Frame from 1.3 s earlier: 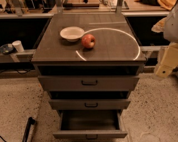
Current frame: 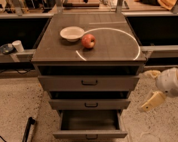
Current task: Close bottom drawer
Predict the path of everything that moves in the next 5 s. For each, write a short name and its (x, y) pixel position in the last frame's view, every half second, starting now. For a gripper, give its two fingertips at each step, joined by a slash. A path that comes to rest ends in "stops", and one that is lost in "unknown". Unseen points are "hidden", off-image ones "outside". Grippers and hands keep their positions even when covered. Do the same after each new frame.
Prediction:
white gripper with yellow fingers: (144, 73)/(140, 110) (144, 73)/(138, 110) (139, 76)/(132, 111) (122, 88)/(112, 123) (114, 94)/(104, 129) (111, 97)/(103, 132) (107, 103)/(103, 137) (105, 107)/(103, 140) (105, 112)/(103, 141) (104, 120)/(103, 141) (101, 130)/(100, 141)

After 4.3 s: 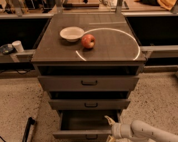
gray drawer with black handle: (90, 124) (90, 124) (90, 124) (90, 124) (90, 124) (90, 124) (90, 123) (90, 118) (90, 117) (90, 116) (90, 114)
white gripper with yellow fingers: (105, 116)/(104, 141) (102, 127)/(101, 141) (102, 135)/(101, 141) (102, 140)/(102, 141) (101, 139)/(101, 141) (99, 137)/(99, 140) (98, 135)/(98, 141) (102, 128)/(102, 141) (103, 126)/(101, 139) (102, 126)/(100, 136) (104, 121)/(100, 135)

